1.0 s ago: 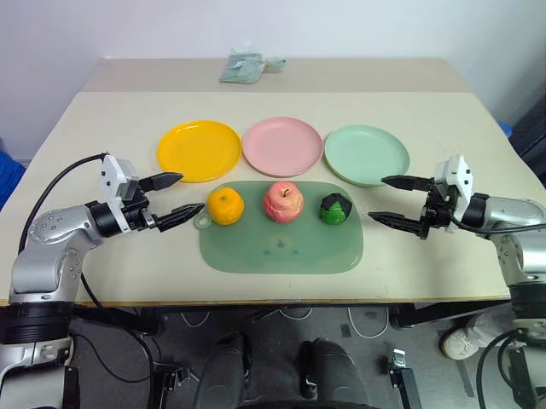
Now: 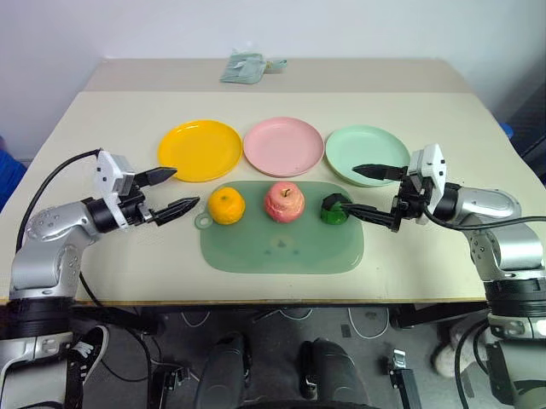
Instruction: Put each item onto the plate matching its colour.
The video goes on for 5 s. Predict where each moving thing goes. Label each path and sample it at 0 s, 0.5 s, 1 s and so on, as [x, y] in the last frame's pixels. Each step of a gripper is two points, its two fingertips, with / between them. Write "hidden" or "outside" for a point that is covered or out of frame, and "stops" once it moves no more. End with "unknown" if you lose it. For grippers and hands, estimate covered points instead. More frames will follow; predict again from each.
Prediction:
orange fruit: [225, 205] [225, 205] [227, 204] [218, 182] [192, 155] stops
pink apple: [283, 202] [283, 202] [283, 202] [283, 202] [283, 202] [283, 202] [284, 202] [288, 202] [286, 188] [264, 141] [274, 140]
pink plate: [282, 147] [282, 147] [282, 147] [282, 147] [282, 147] [282, 147] [282, 147] [282, 147] [282, 145] [282, 137] [282, 135]
left gripper: [200, 198]/[177, 170] [235, 193]/[218, 169] [247, 212]/[232, 186] [239, 184]/[216, 166] [213, 151]/[184, 145] [228, 139]/[201, 124] [270, 197]/[258, 170] [292, 212]/[279, 182] [293, 195]/[277, 171] [276, 140]/[250, 131] [279, 137]/[249, 130]
right gripper: [340, 205]/[352, 169] [331, 213]/[341, 171] [324, 199]/[344, 159] [330, 191]/[348, 153] [315, 176]/[337, 141] [311, 176]/[333, 142] [313, 196]/[330, 160] [313, 206]/[329, 170] [315, 205]/[331, 169] [318, 177]/[342, 146] [319, 172]/[345, 141]

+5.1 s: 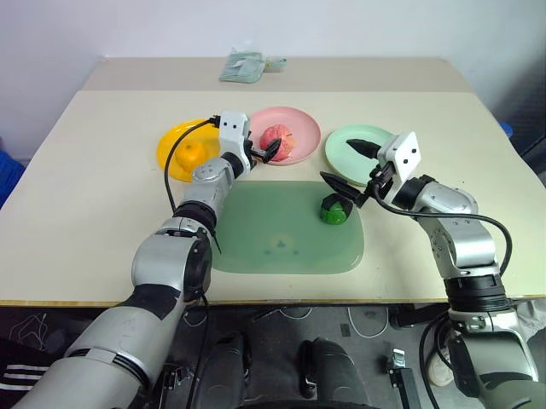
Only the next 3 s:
green and black toy vegetable: [335, 209] [334, 207] [333, 206] [336, 194] [352, 150] [348, 157] [344, 162]
left gripper: [281, 139]/[250, 131] [259, 184]/[241, 161] [236, 235]/[230, 198] [234, 227]/[224, 192] [236, 195]/[217, 166] [225, 205]/[208, 172] [217, 212]/[200, 177]
right gripper: [319, 172]/[346, 141] [319, 196]/[340, 166] [319, 218]/[333, 190] [325, 199]/[335, 181] [339, 153]/[355, 140] [331, 184]/[345, 158] [325, 209]/[337, 172]

